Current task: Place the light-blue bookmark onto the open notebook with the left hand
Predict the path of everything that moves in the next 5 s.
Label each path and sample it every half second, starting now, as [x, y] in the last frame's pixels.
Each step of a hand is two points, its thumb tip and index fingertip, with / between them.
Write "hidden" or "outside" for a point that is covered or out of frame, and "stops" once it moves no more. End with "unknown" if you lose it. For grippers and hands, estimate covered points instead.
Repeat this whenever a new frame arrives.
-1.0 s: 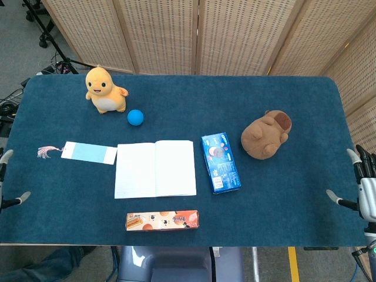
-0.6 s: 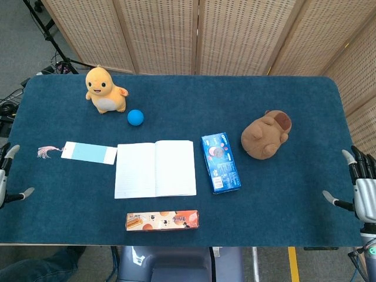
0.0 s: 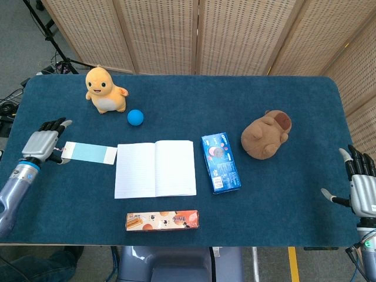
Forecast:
light-blue bookmark with pink tassel: [88, 153] [88, 153] [88, 153] [88, 153] [88, 153] [87, 153] [83, 150] [94, 137] [130, 133] [139, 157] [146, 169]
left hand: [68, 160]/[72, 121] [76, 161]/[81, 129] [81, 162]/[86, 136] [85, 163]/[89, 139] [88, 163]/[92, 141] [87, 163]/[91, 143] [84, 160]/[88, 140] [93, 147]/[100, 125] [125, 145]/[140, 122] [134, 161]/[153, 151] [143, 171]/[160, 169]
right hand: [321, 189]/[340, 149] [322, 189]/[340, 149] [322, 189]/[340, 148] [323, 188]/[342, 148] [324, 188]/[343, 147] [324, 188]/[343, 148] [324, 188]/[343, 148] [325, 188]/[345, 147] [331, 186]/[353, 146] [335, 186]/[358, 147] [335, 184]/[358, 146]

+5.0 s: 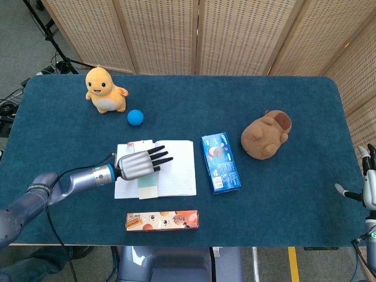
left hand: [143, 171]/[160, 169] [149, 172]/[166, 170] [152, 172]/[173, 162] [143, 173]/[165, 163] [128, 183]/[148, 172] [131, 185]/[153, 175] [131, 186]/[153, 176] [127, 188]/[150, 177] stops

